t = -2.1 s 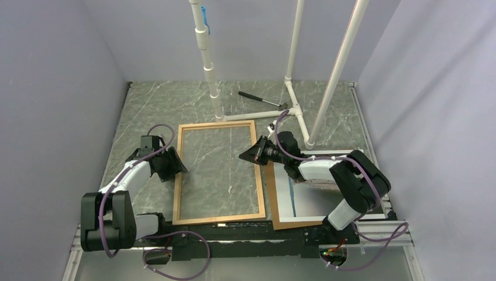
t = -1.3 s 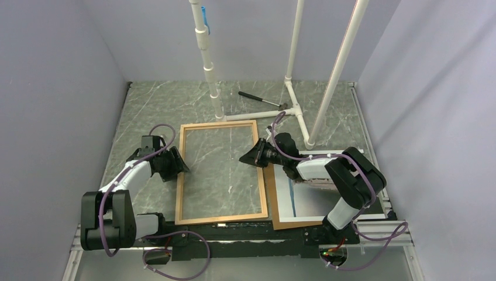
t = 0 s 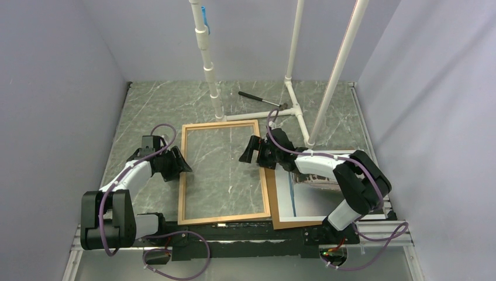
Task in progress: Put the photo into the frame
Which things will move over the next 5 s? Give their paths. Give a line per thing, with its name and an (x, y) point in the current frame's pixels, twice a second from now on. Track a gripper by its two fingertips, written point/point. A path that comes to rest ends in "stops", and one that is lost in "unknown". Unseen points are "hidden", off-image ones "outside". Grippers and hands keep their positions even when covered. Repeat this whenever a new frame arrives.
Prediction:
robot's left gripper: (180, 176)/(191, 170) (180, 176)/(191, 170) (171, 161)/(185, 154) (171, 156)/(185, 150) (175, 161)/(188, 156) (185, 165)/(198, 160) (212, 164)/(228, 163) (246, 154)/(264, 155) (267, 150)/(283, 151) (273, 152)/(288, 151) (277, 154)/(290, 153)
robot's right gripper: (240, 159)/(256, 164) (245, 155)/(263, 159) (251, 159)/(269, 161) (255, 165)/(266, 166) (257, 167)/(259, 167) (252, 168)/(258, 169) (259, 165)/(271, 168) (286, 175)/(298, 181) (287, 188)/(298, 194) stops

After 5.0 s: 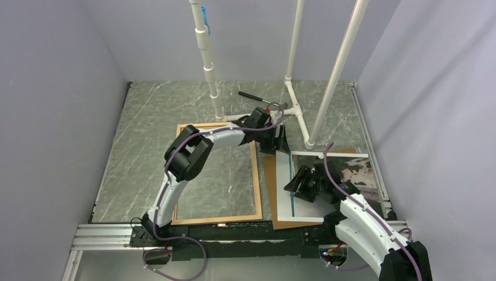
photo print with white back: (326, 186) (326, 186) (326, 186) (326, 185) (319, 180) (292, 166) (252, 135) (216, 121) (231, 143) (252, 168) (253, 173)
robot's left gripper: (277, 154)/(290, 153) (276, 154)/(289, 154) (280, 153)/(292, 153) (285, 153)/(287, 153) (278, 156)/(278, 156) (253, 142)/(253, 142) (204, 123)/(204, 123) (186, 118)/(186, 118) (244, 158)/(244, 158) (265, 180)/(277, 191) (252, 177)/(269, 189)
robot's right gripper: (285, 189)/(295, 195) (284, 189)/(294, 195) (283, 189)/(292, 195) (283, 189)/(292, 195) (282, 189)/(296, 197) (281, 185)/(297, 194) (278, 182)/(294, 191) (276, 176)/(291, 184) (280, 170)/(293, 180) (289, 167)/(305, 177) (287, 177)/(303, 188)

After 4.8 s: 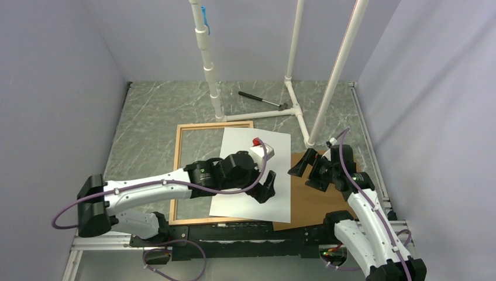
photo print with white back: (253, 173) (253, 173) (253, 173) (247, 174) (243, 174) (240, 174) (239, 174) (239, 174) (238, 174) (239, 172) (235, 172)
robot's left gripper: (257, 178)/(274, 192) (242, 179)/(260, 183) (233, 158)/(251, 157) (226, 132)/(243, 130) (225, 143)/(242, 141) stops
robot's right gripper: (290, 171)/(305, 182) (284, 176)/(298, 186) (279, 171)/(292, 181) (271, 172)/(284, 180) (267, 172)/(282, 178) (268, 170)/(280, 178) (264, 166)/(275, 173) (267, 171)/(276, 179) (267, 176)/(268, 177) (269, 171)/(269, 171) (264, 171)/(264, 171)

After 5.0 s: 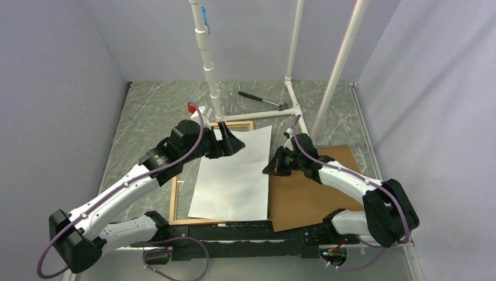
photo print with white back: (234, 172) (224, 170) (218, 170) (213, 169) stops
robot's left gripper: (227, 146)/(244, 144) (224, 147)/(242, 144) (221, 148)/(239, 146) (221, 148)/(239, 146) (221, 148)/(239, 146) (225, 148)/(243, 146) (240, 157)/(257, 155) (264, 169)/(282, 166) (259, 176)/(279, 173) (261, 177)/(280, 174) (264, 177)/(283, 173)
robot's right gripper: (263, 171)/(263, 171) (255, 168)/(255, 168) (247, 164)/(247, 164) (242, 165)/(242, 165) (241, 163)/(252, 166) (247, 160)/(261, 163) (269, 166)/(282, 173) (289, 167)/(302, 177) (311, 161)/(326, 176) (333, 163)/(347, 181) (351, 160)/(363, 181)

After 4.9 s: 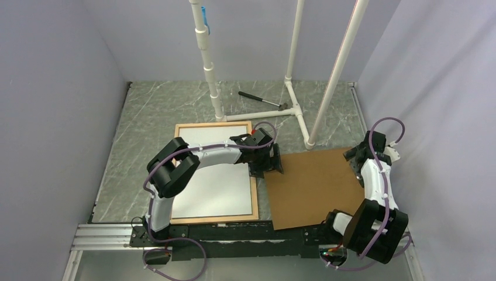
brown backing board: (317, 187) (319, 187) (320, 186) (320, 184) (319, 181) (317, 178) (298, 178) (272, 180) (249, 181) (239, 181) (239, 181)
robot's left gripper: (264, 177)/(283, 173) (267, 177)/(284, 172) (270, 177)/(286, 172) (274, 178)/(283, 174) (279, 175)/(279, 175) (275, 166)/(276, 166) (260, 155)/(260, 155) (223, 167)/(224, 167) (188, 177)/(190, 175) (170, 181)/(189, 170) (179, 160)/(197, 149)
robot's right gripper: (350, 161)/(362, 181) (364, 166)/(373, 187) (363, 172)/(371, 193) (362, 171)/(371, 191) (359, 163)/(368, 183) (342, 152)/(348, 172) (335, 141)/(340, 159) (312, 150)/(319, 167) (301, 163)/(309, 179) (293, 172)/(303, 186) (292, 185)/(303, 200)

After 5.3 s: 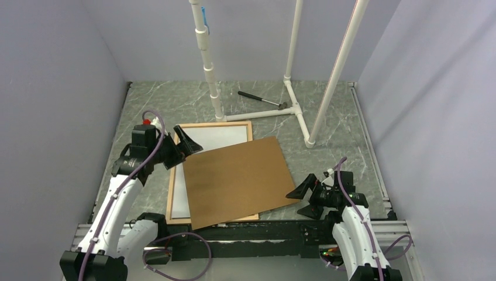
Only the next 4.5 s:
brown backing board: (239, 181) (238, 180) (232, 167) (231, 163) (232, 162) (232, 162) (232, 162) (235, 157) (244, 153) (244, 153)
robot's right gripper: (287, 196)/(298, 211) (287, 194)/(293, 203) (281, 179)/(281, 180) (284, 155)/(300, 166) (278, 171)/(293, 181) (258, 183)/(267, 192) (255, 178)/(259, 184) (261, 168)/(262, 170) (276, 161)/(285, 175) (268, 174)/(274, 183)

